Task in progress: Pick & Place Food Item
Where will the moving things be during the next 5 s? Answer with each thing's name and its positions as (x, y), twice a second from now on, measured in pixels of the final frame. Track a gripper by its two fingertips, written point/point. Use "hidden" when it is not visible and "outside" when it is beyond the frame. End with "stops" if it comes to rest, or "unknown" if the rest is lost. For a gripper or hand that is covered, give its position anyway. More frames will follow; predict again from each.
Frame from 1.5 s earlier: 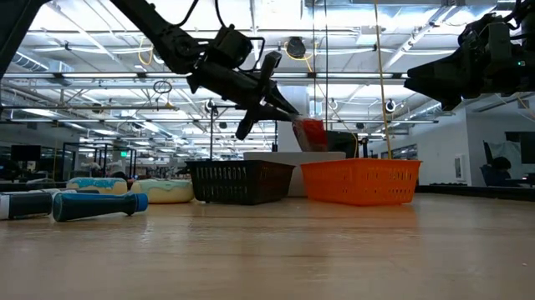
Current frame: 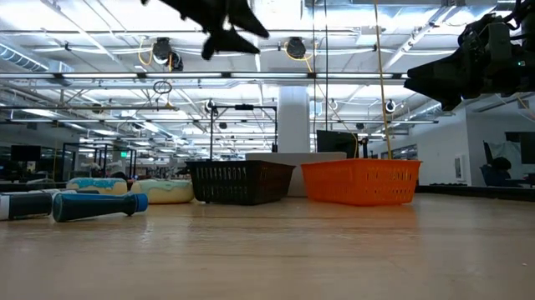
robot's left gripper: (260, 51)/(268, 36) outside (210, 30)/(217, 16) (177, 62)/(183, 44) (179, 75)/(187, 59) (176, 100)/(186, 84) (167, 138)/(181, 125) (163, 175)/(177, 167) (161, 197)/(175, 190) (169, 192)/(172, 191) (206, 137)/(206, 137)

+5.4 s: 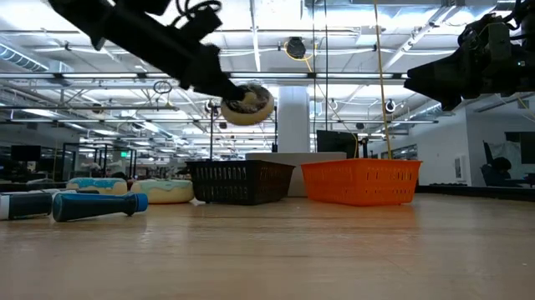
chocolate frosted donut: (247, 105) (244, 151) (245, 161) (240, 171) stops
blue frosted donut: (97, 188) (97, 188) (97, 188) (97, 188) (97, 188) (97, 188) (97, 188) (97, 188) (106, 189) (120, 189) (131, 189)
robot's left gripper: (243, 99)/(244, 99) (244, 145)/(244, 145) (243, 150)/(244, 151) (238, 152)/(244, 157) (238, 123)/(245, 129) (138, 104)/(150, 100) (79, 167)/(104, 164) (65, 193)/(94, 190) (114, 185)/(133, 177) (119, 183)/(133, 176) (117, 197)/(131, 192)

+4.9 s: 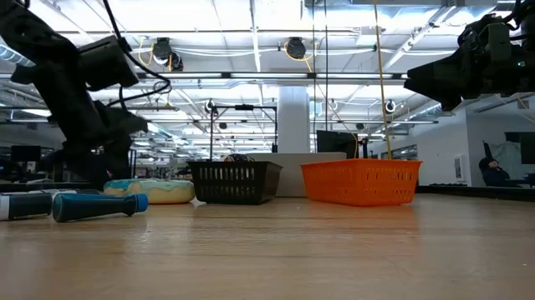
blue frosted donut: (131, 189) (140, 177) (186, 122) (244, 118) (241, 145) (242, 161) (246, 172) stops
robot's left gripper: (115, 195)/(130, 189) (132, 184)/(134, 183) (180, 102)/(180, 102) (244, 105)/(244, 105) (237, 134)/(238, 134) (245, 147)/(245, 147) (244, 161)/(246, 162) (241, 148)/(257, 154) (207, 105)/(222, 104) (150, 141)/(163, 136) (138, 181)/(155, 175)

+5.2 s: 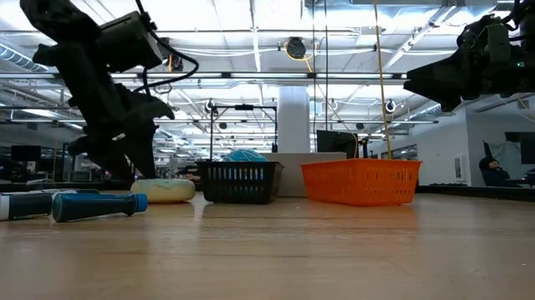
pale green frosted donut: (163, 191) (165, 192) (165, 192) (164, 185) (164, 178) (194, 136) (220, 106) (231, 126) (242, 145) (248, 157) (249, 164)
robot's left gripper: (136, 186)/(154, 179) (144, 185)/(164, 175) (146, 196)/(163, 188) (149, 201)/(162, 196) (160, 178)/(161, 177) (191, 109)/(192, 109) (225, 95)/(226, 95) (246, 113)/(247, 113) (245, 136)/(246, 137) (245, 144)/(245, 145) (245, 150)/(248, 153)

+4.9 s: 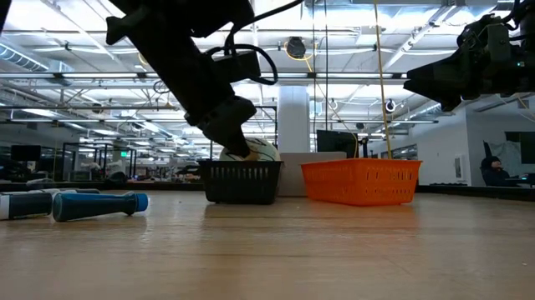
blue and black tool handle: (99, 206) (99, 206) (99, 206) (99, 206) (99, 206) (99, 206) (118, 204) (158, 200) (151, 196) (148, 195) (147, 194)
robot's left gripper: (246, 151)/(248, 153) (237, 149)/(248, 158) (210, 92)/(225, 89) (58, 127)/(83, 107) (85, 209)/(96, 202) (76, 224)/(92, 222) (104, 220)/(108, 221) (228, 131)/(230, 128) (173, 128)/(174, 127) (126, 168)/(133, 172) (131, 197)/(138, 202)

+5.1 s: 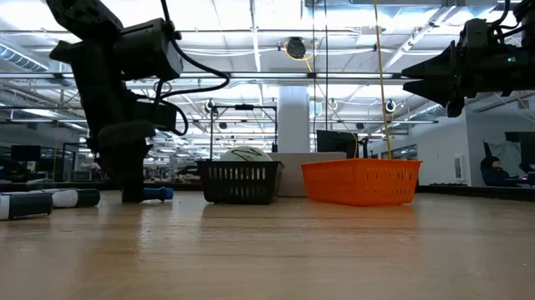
blue and black tool handle: (147, 194) (150, 181) (209, 98) (266, 28) (283, 29) (283, 34) (283, 38) (284, 38) (298, 39) (352, 151) (353, 161)
robot's left gripper: (127, 201)/(133, 205) (130, 198)/(130, 199) (206, 114)/(207, 112) (270, 36)/(272, 31) (285, 40)/(286, 35) (284, 45)/(285, 40) (283, 49)/(285, 45) (282, 51)/(285, 45) (245, 50)/(249, 24) (189, 119)/(199, 104) (156, 139)/(164, 125)
robot's right gripper: (404, 89)/(405, 100) (404, 89)/(405, 100) (403, 61)/(399, 75) (367, 57)/(365, 69) (317, 32)/(318, 47) (278, 5)/(278, 33) (276, 19)/(276, 31) (277, 15)/(276, 21) (292, 15)/(291, 20) (340, 135)/(340, 137) (329, 133)/(332, 140)

